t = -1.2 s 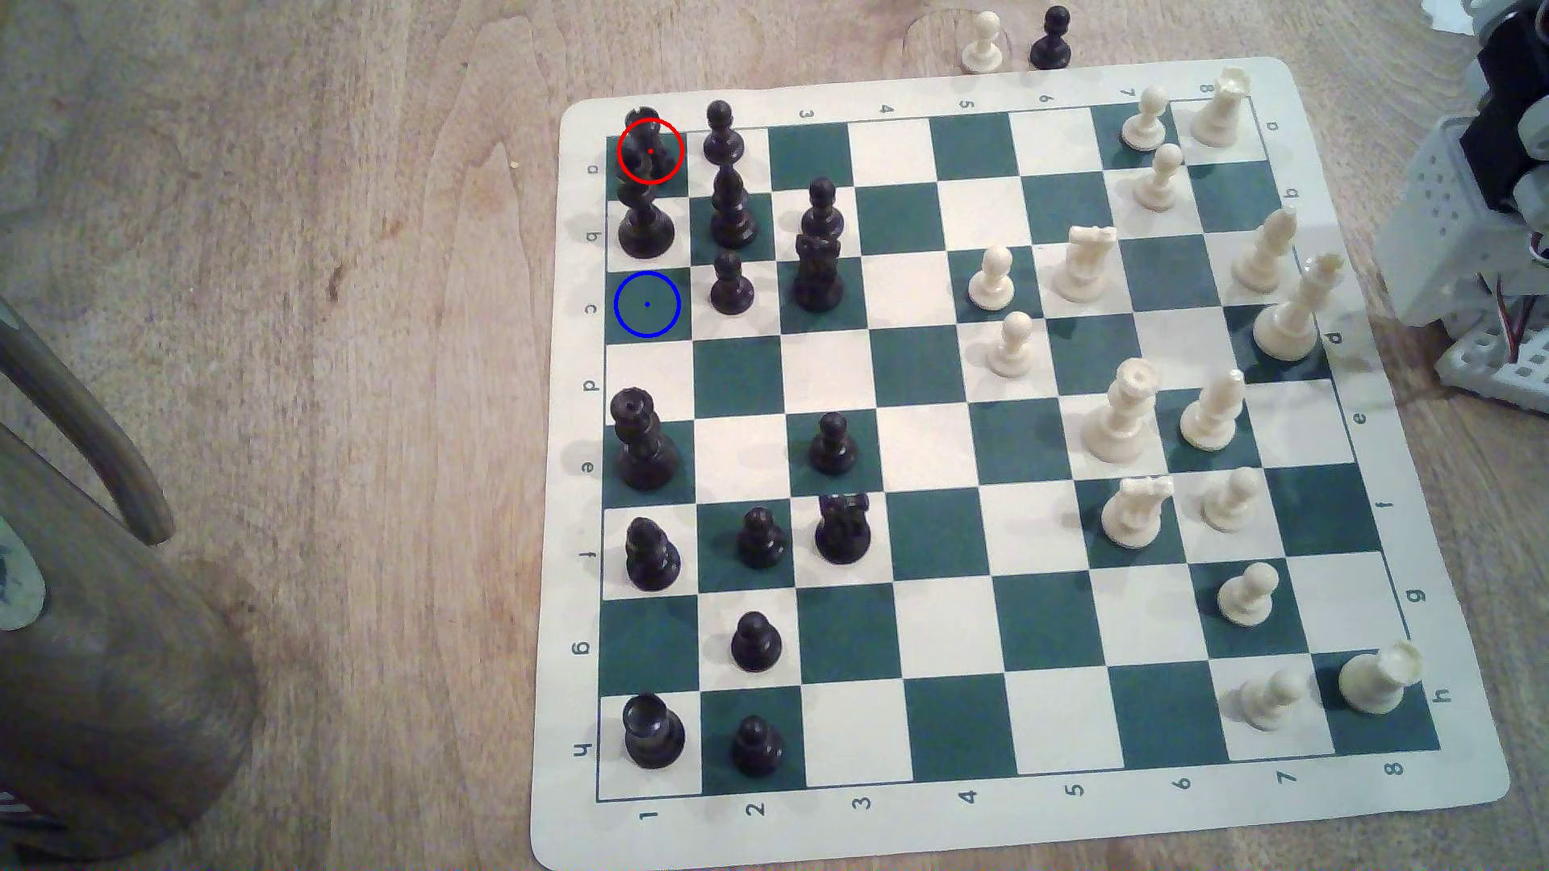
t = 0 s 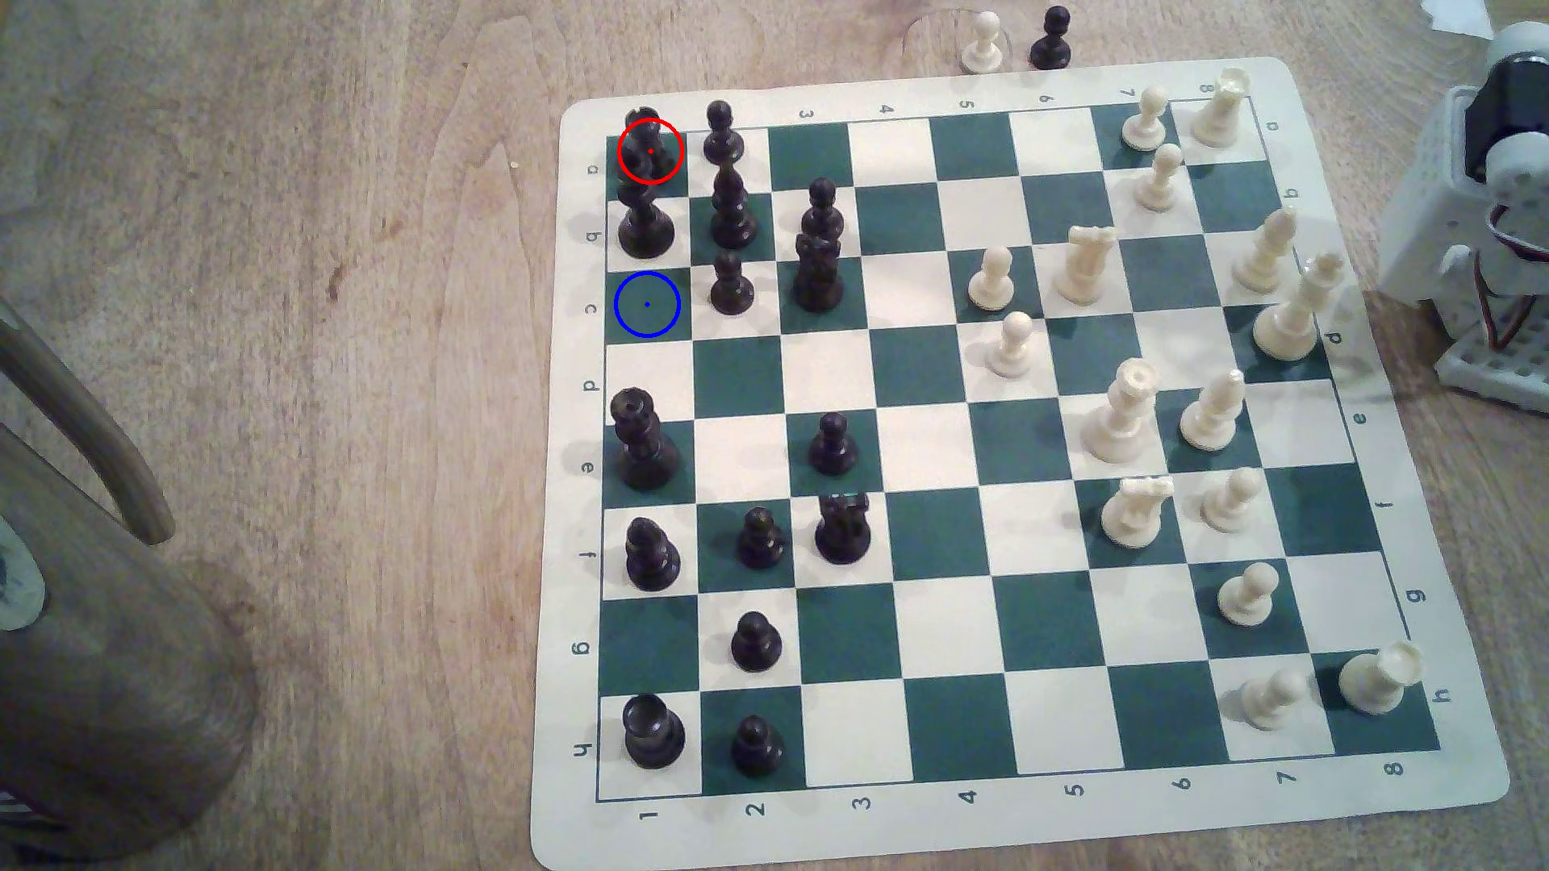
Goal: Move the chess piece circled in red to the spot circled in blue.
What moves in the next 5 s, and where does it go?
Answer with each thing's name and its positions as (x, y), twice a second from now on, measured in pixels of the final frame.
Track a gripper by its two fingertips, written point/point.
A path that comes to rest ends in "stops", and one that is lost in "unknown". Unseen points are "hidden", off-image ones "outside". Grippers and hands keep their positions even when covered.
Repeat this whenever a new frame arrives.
white robot gripper: outside outside outside outside outside (612, 72)/(650, 61) (613, 99)/(653, 92) (614, 118)/(657, 111) (611, 134)/(658, 127) (597, 139)/(651, 135) (606, 155)/(661, 143)

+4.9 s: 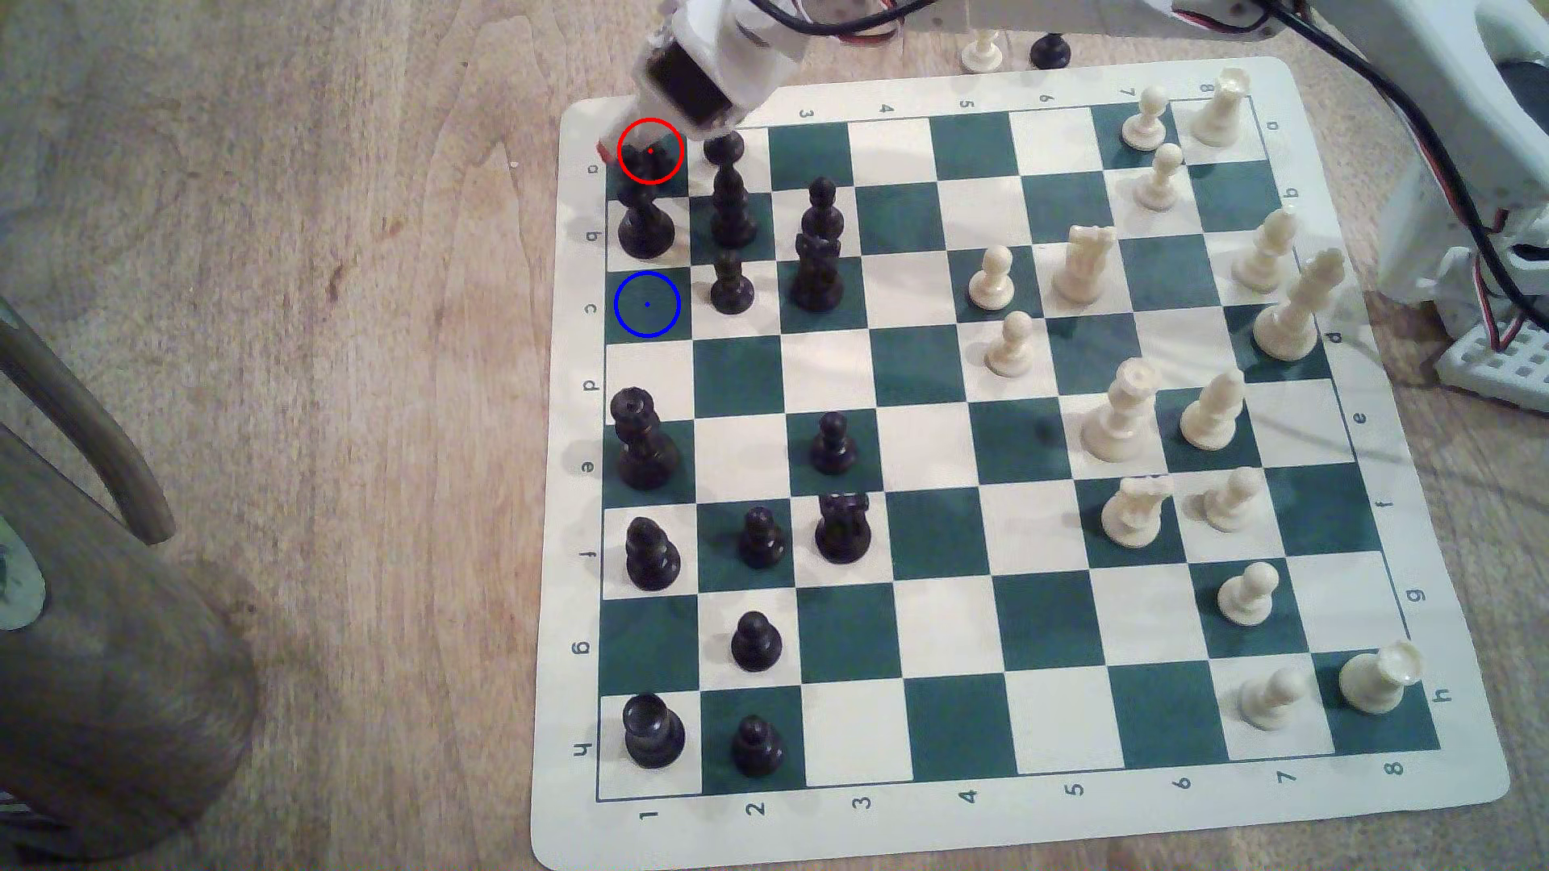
black rook: (649, 143) (649, 143) hidden hidden hidden (628, 205) (651, 280) stops
white robot gripper: (605, 155)/(661, 143) (621, 152)/(661, 143) outside outside outside (611, 212)/(638, 205) (633, 286)/(664, 279) (617, 280)/(665, 282) (616, 289)/(660, 289) (615, 297)/(656, 296) (615, 302)/(654, 300)

